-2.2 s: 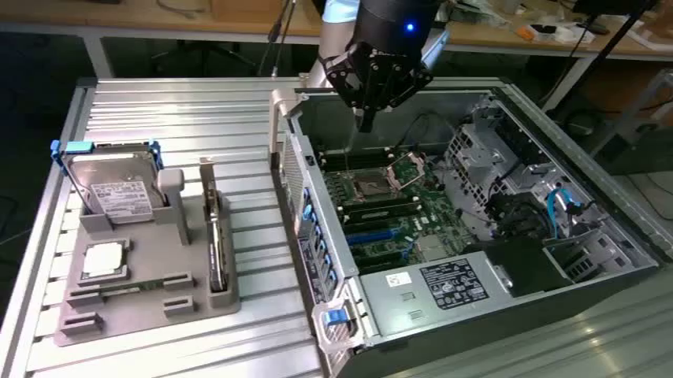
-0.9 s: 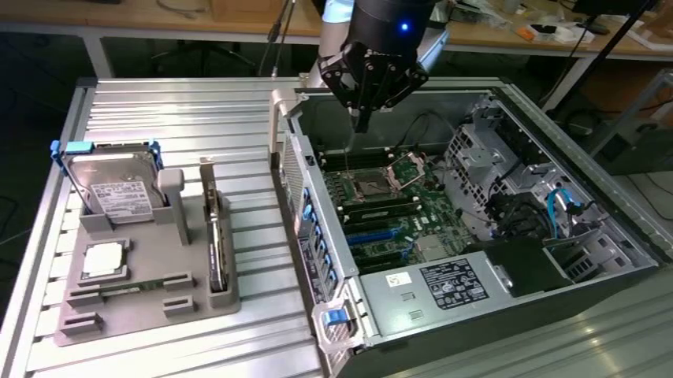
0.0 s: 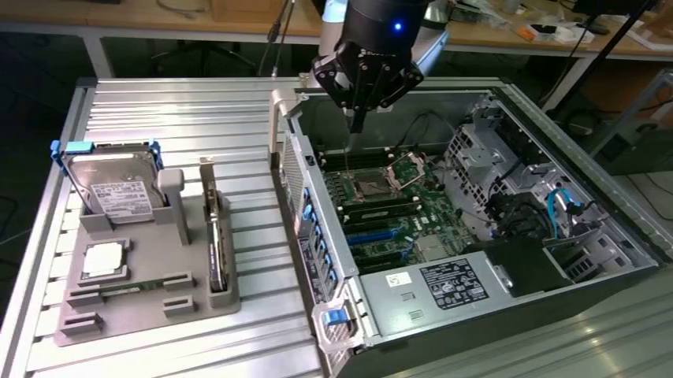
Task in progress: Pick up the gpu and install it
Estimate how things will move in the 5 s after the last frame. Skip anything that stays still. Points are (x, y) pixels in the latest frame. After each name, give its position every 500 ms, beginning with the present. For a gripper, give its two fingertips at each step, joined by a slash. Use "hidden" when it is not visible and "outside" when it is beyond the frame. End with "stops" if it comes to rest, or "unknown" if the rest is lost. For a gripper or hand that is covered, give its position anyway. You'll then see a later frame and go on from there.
gripper: (353, 127)/(352, 127) (350, 127)/(350, 127) (348, 127)/(348, 127) (346, 128)/(346, 128) (344, 128)/(343, 128) (342, 128)/(341, 128) (340, 128)/(339, 128) (337, 128)/(337, 128) (335, 128)/(334, 128) (332, 128)/(332, 128) (330, 129)/(329, 129)

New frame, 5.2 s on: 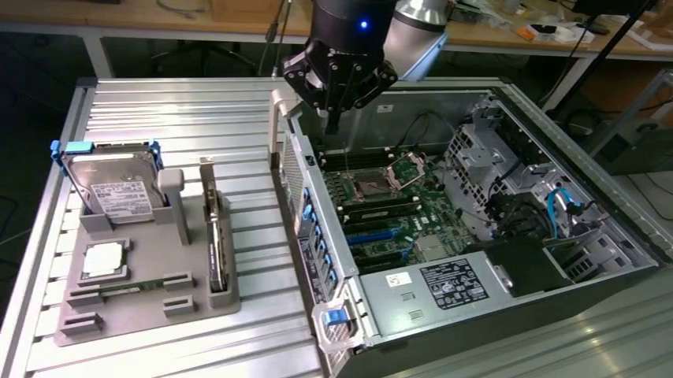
gripper: (328, 129)/(328, 129) (326, 129)/(325, 129) (323, 129)/(323, 129) (321, 129)/(320, 129) (318, 129)/(317, 129) (315, 129)/(314, 129) (312, 130)/(312, 130) (309, 130)/(308, 130) (306, 130)/(306, 130) stops

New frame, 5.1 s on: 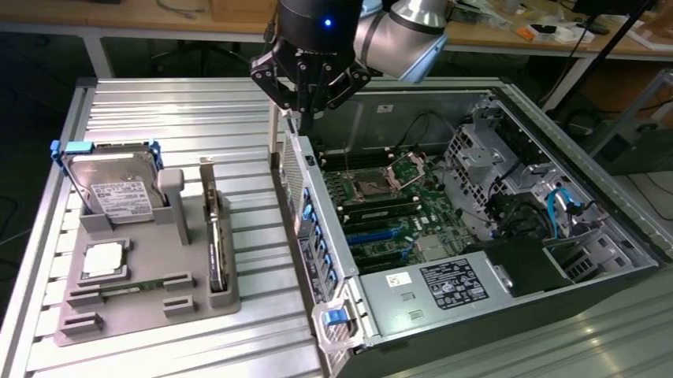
gripper: (303, 130)/(303, 130) (303, 130)/(303, 130) (300, 130)/(300, 130) (295, 131)/(294, 131) (286, 131)/(286, 131) (274, 132)/(274, 132) (264, 133)/(263, 133) (253, 134)/(253, 134) (243, 135)/(242, 135) (232, 137)/(232, 137) (222, 138)/(222, 138)

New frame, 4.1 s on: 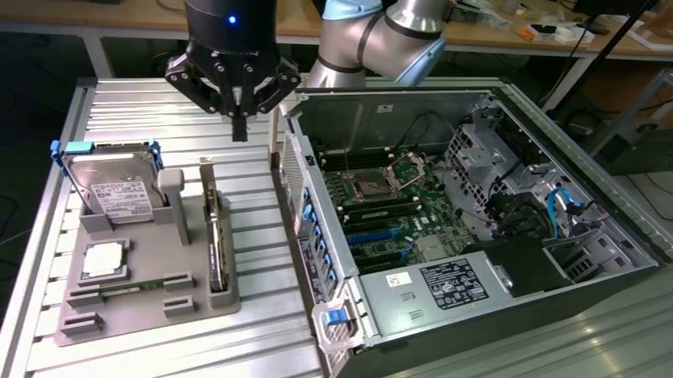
gripper: (241, 136)/(240, 136) (230, 137)/(230, 137) (220, 138)/(220, 138) (210, 139)/(210, 139) (200, 140)/(199, 140) (193, 141)/(192, 141) (192, 141)/(192, 141) (192, 141)/(192, 141) (199, 141)/(186, 141) (210, 140)/(174, 141) (216, 138)/(167, 140)

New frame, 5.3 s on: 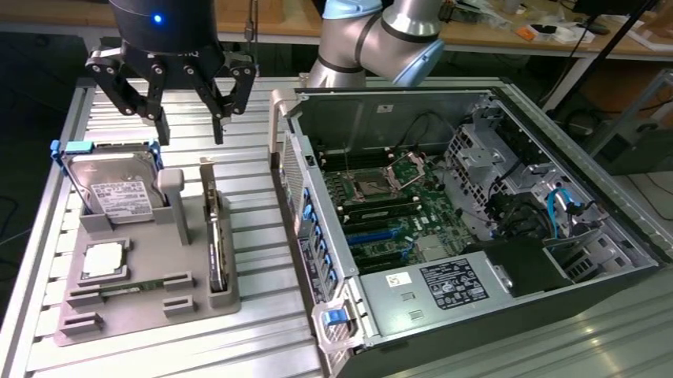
gripper: (216, 138)/(167, 140) (216, 138)/(167, 140) (216, 138)/(167, 140) (216, 139)/(168, 140) (216, 140)/(168, 142) (216, 143)/(168, 145) (216, 146)/(169, 148) (217, 149)/(170, 151) (217, 152)/(171, 154) (217, 155)/(171, 156) (218, 157)/(172, 159)

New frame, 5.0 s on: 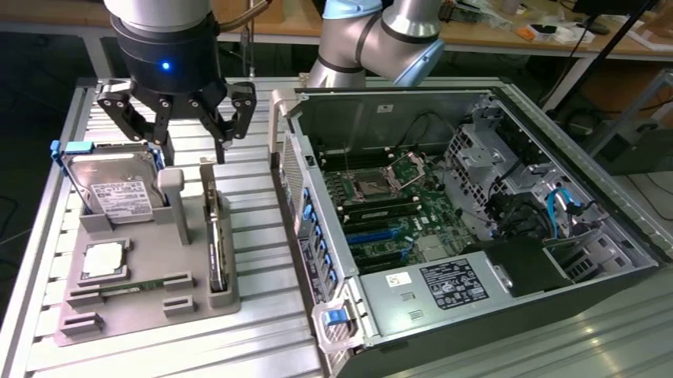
gripper: (218, 157)/(172, 159) (218, 160)/(173, 162) (218, 163)/(173, 165) (218, 165)/(174, 167) (218, 167)/(174, 169) stops

